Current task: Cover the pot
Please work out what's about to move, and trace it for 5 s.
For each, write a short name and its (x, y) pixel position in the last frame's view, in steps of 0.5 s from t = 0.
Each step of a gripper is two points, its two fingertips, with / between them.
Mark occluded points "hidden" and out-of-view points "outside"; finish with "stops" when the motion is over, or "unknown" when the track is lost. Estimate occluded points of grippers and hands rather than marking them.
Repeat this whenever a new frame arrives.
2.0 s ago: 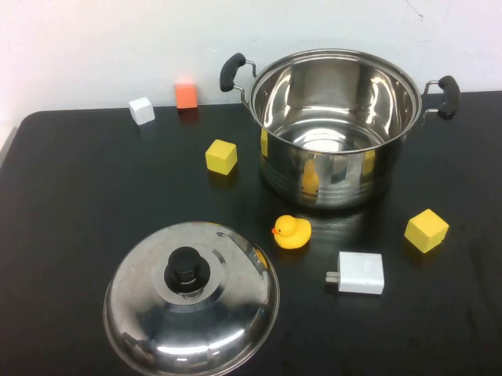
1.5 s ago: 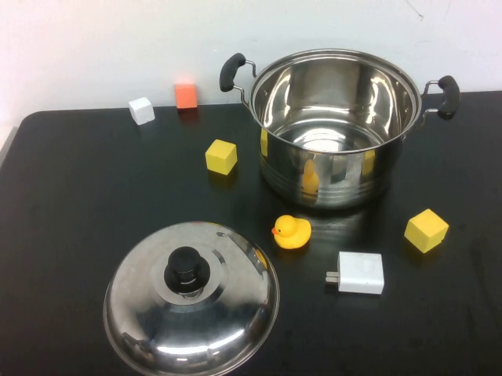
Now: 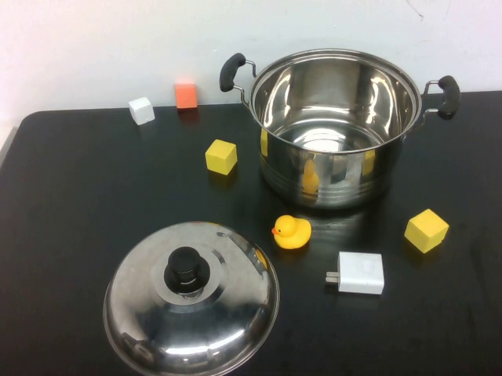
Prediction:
steel pot lid with black knob: (191, 300) (191, 300) (191, 300) (191, 300) (191, 300) (193, 278) (194, 125) (249, 106) (304, 88) (322, 84) (331, 83)
robot's left gripper: outside outside outside (143, 203)/(153, 206) (169, 249)/(209, 274) (181, 230)/(203, 238) (188, 69)/(214, 74) outside (340, 38)/(364, 45) (367, 24)/(392, 32) (363, 34)/(388, 44)

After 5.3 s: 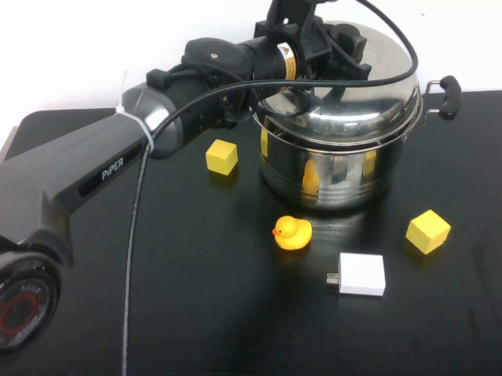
steel pot lid with black knob: (336, 83) (336, 89) (337, 94) stops
robot's left gripper: (362, 35)/(388, 43) (362, 42)/(387, 49) (361, 46)/(386, 52) (360, 53)/(385, 57) (351, 7)/(395, 17) outside outside outside outside outside outside

